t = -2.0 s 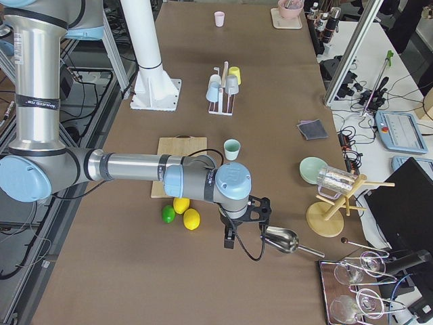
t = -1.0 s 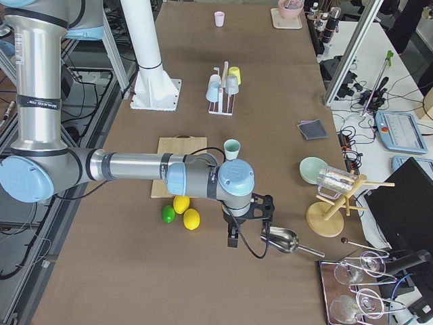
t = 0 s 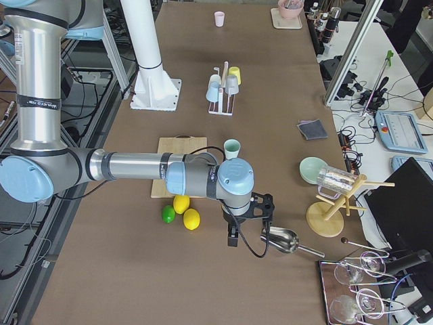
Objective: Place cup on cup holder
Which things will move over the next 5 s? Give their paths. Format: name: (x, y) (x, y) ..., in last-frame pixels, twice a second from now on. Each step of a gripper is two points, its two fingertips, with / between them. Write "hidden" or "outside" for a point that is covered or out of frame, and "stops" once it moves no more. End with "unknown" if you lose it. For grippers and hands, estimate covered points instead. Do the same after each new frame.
robot's left gripper: outside outside outside outside outside/(231, 3) (233, 4)/(222, 9) (230, 10)/(219, 13) (231, 16)/(220, 17) (230, 18)/(218, 19) (229, 18)/(217, 19) (226, 18)/(215, 19)
robot's right gripper: (236, 214)/(234, 240) (236, 214)/(234, 240) (238, 213)/(236, 238) (239, 211)/(237, 237) (242, 204)/(243, 230) (248, 196)/(251, 220) (260, 179)/(266, 200) (263, 165)/(272, 183) (266, 153)/(278, 169) (262, 136)/(273, 150) (252, 125)/(264, 137)

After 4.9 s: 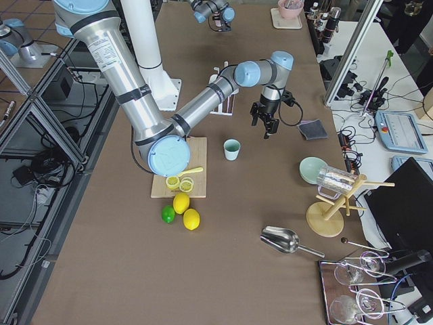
robot's left gripper: (227, 18)/(216, 19) (225, 19)/(214, 20) (225, 20)/(214, 21) (224, 19)/(213, 20) (223, 18)/(213, 19) (223, 18)/(213, 19) (223, 18)/(212, 19) (221, 18)/(213, 19) (222, 19)/(214, 19) (227, 18)/(219, 20) (239, 18)/(230, 21)
robot's right gripper: (254, 126)/(266, 139) (252, 124)/(263, 136) (248, 121)/(259, 131) (240, 124)/(252, 133) (241, 127)/(254, 136) (235, 132)/(247, 143) (232, 135)/(243, 144) (233, 137)/(246, 146) (233, 139)/(248, 147) (230, 139)/(245, 147) (227, 140)/(242, 149)

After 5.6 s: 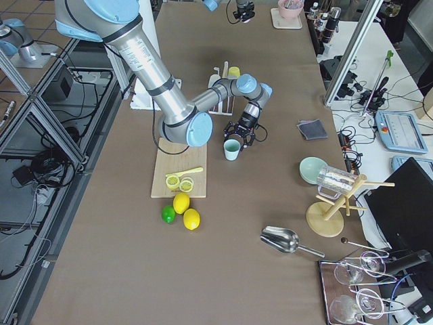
mint green cup: (232, 150) (232, 150) (232, 150) (232, 150) (233, 148) (238, 139) (251, 126) (258, 113) (264, 101) (268, 93) (272, 89)
pink cup: (246, 16) (248, 11) (251, 9) (252, 10) (251, 11) (239, 15) (219, 32) (218, 47) (215, 53) (214, 58) (214, 62)
robot's left gripper: (248, 16)/(240, 20) (251, 10)/(243, 17) (253, 11)/(246, 17) (258, 14)/(250, 20) (259, 16)/(249, 20) (244, 20)/(233, 22) (225, 36)/(213, 37) (225, 52)/(212, 52) (221, 58)/(209, 59) (220, 63)/(209, 64) (221, 67)/(209, 68)
robot's right gripper: (225, 143)/(239, 151) (224, 146)/(239, 154) (224, 147)/(239, 155) (224, 148)/(237, 155) (226, 148)/(238, 154) (232, 139)/(243, 145) (244, 127)/(256, 133) (254, 111)/(265, 118) (262, 93)/(272, 101) (270, 84)/(280, 92) (272, 84)/(282, 92)

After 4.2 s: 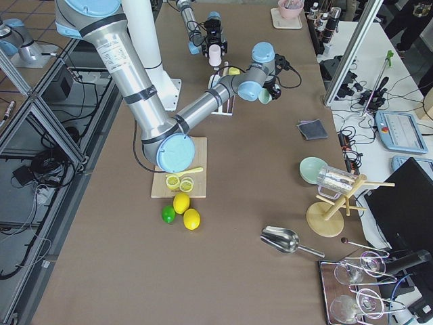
mint green cup: (266, 95) (270, 91) (273, 87) (262, 80) (248, 73) (241, 72) (238, 74) (236, 75) (235, 76) (234, 80) (233, 83)
pink cup: (214, 56) (214, 60) (214, 64) (215, 68) (216, 73) stops
robot's left gripper: (220, 60)/(209, 62) (220, 64)/(209, 66) (220, 68)/(209, 69) (219, 70)/(208, 71) (221, 69)/(206, 70) (222, 69)/(206, 70) (222, 65)/(206, 67) (230, 62)/(215, 65) (244, 56)/(229, 60) (251, 52)/(239, 58) (254, 39)/(245, 47)
robot's right gripper: (266, 89)/(275, 97) (272, 81)/(282, 89) (269, 85)/(279, 94) (254, 77)/(264, 85) (240, 71)/(251, 78) (233, 72)/(243, 78) (231, 74)/(242, 79) (231, 75)/(242, 81) (230, 77)/(241, 82) (227, 77)/(241, 84) (225, 78)/(240, 85)

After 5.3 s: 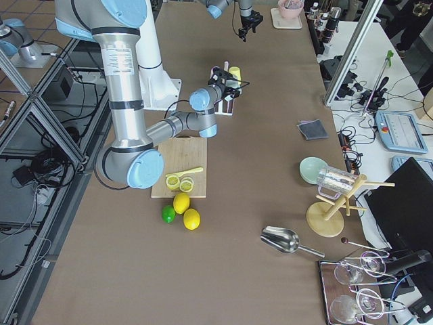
robot's left gripper: (253, 32)/(244, 39) (243, 11)/(239, 18) outside outside outside outside outside stops
robot's right gripper: (222, 83)/(237, 91) (220, 104)/(235, 113) (220, 128)/(232, 143) (223, 159)/(228, 178) (224, 191)/(221, 212) (214, 212)/(208, 234) (211, 216)/(202, 239) (214, 215)/(205, 238) (215, 215)/(206, 239) (214, 218)/(204, 242) (211, 221)/(200, 245)

